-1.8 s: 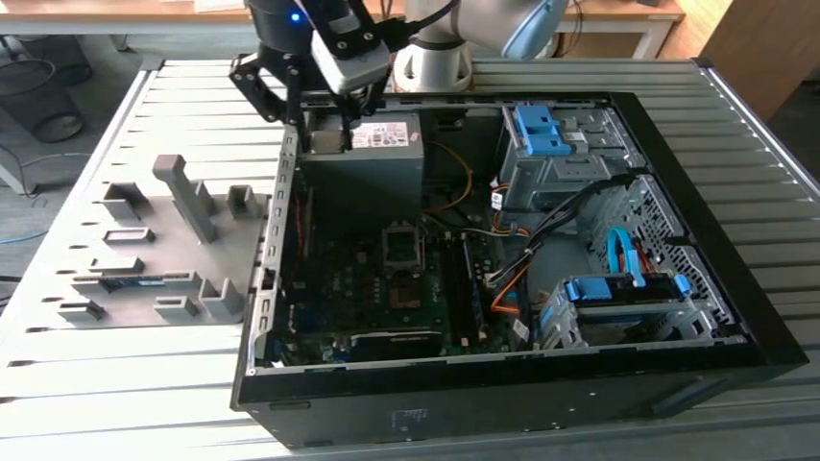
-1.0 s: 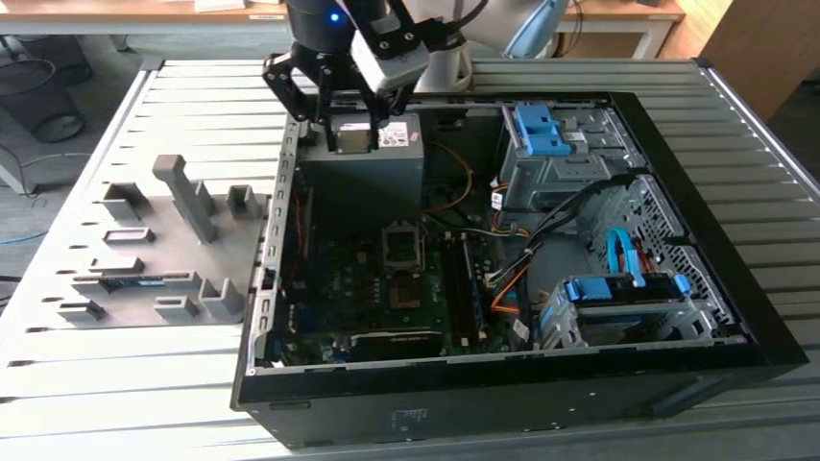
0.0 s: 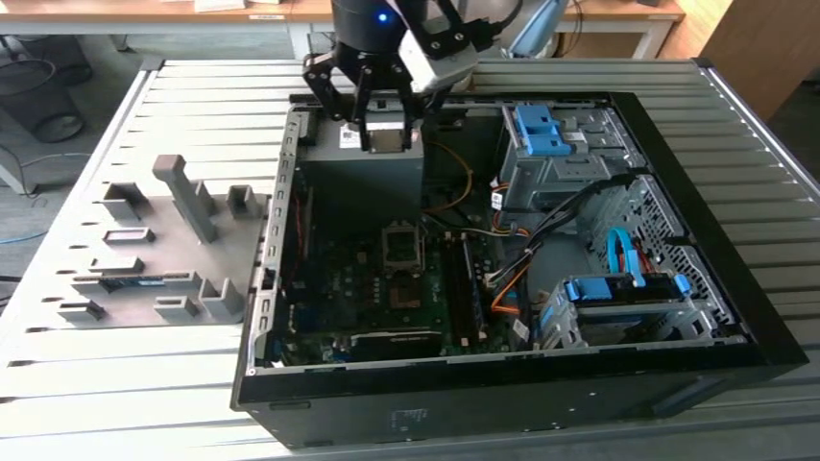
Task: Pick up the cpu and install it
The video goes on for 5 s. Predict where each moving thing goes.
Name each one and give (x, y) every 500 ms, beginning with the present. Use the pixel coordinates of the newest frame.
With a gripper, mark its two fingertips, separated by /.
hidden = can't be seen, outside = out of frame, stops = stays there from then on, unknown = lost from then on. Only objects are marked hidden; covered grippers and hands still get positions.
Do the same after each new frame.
square silver CPU chip: (386, 141) (400, 141) (412, 141) (418, 142) (419, 148) (420, 158) (422, 170) (422, 179) (423, 185) stops
gripper: (405, 145)/(369, 147) (419, 144)/(383, 146) (432, 144)/(397, 146) (435, 144)/(400, 146) (436, 149)/(400, 152) (438, 161)/(401, 164) (440, 173)/(402, 176) (441, 185)/(403, 188) stops

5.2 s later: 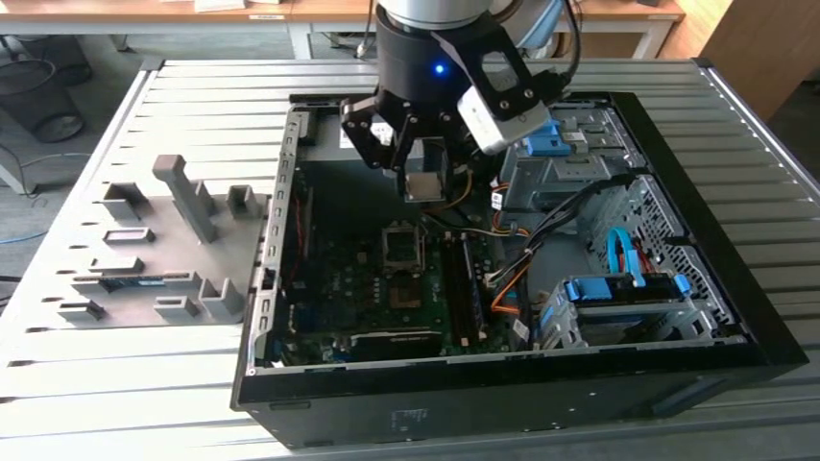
square silver CPU chip: (423, 187) (423, 188) (423, 189) (423, 191) (423, 192) (424, 193) (424, 194) (424, 196) (424, 198) (424, 202) (423, 206)
gripper: (442, 189)/(404, 192) (442, 190)/(404, 193) (442, 192)/(404, 194) (442, 193)/(404, 196) (442, 194)/(404, 197) (442, 195)/(405, 198) (442, 196)/(405, 199) (443, 198)/(405, 200) (442, 200)/(405, 203) stops

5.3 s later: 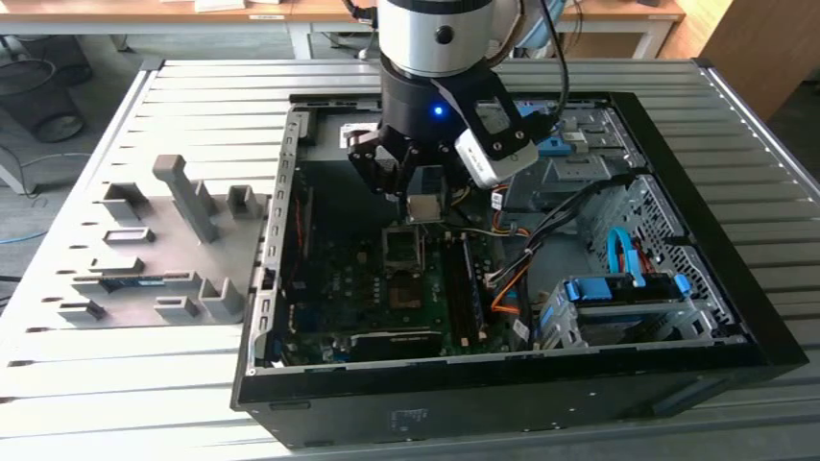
square silver CPU chip: (423, 209) (423, 214) (421, 219) (418, 225) (415, 230) (414, 237) (413, 245) (410, 253) (402, 258) (400, 262) (400, 268)
gripper: (441, 210)/(405, 212) (441, 216)/(405, 219) (439, 222)/(404, 225) (435, 227)/(400, 230) (433, 232)/(399, 235) (431, 239)/(397, 242) (431, 250)/(397, 253) (430, 256)/(397, 259) (420, 260)/(387, 263) (418, 265)/(385, 268) (418, 270)/(386, 273)

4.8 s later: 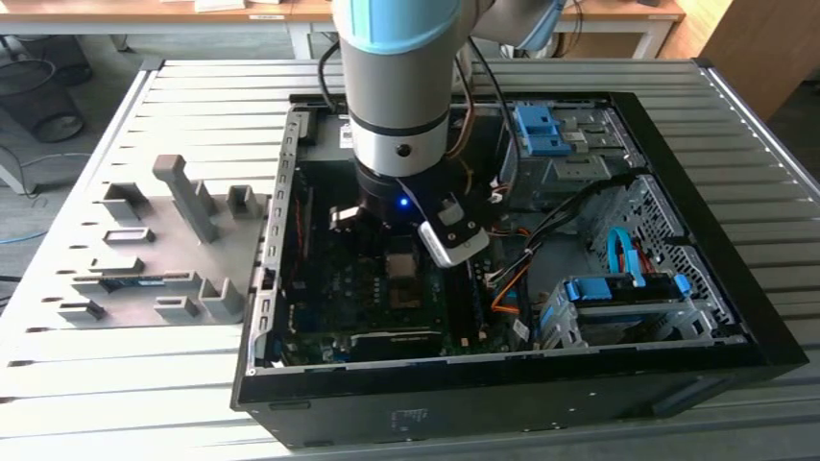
square silver CPU chip: (400, 265) (401, 271) (401, 279) (401, 287) stops
gripper: (418, 268)/(386, 271) (418, 273)/(386, 276) (418, 281)/(386, 284) (418, 289)/(387, 292) (418, 295)/(387, 298) (418, 297)/(387, 300) (417, 296)/(387, 299) stops

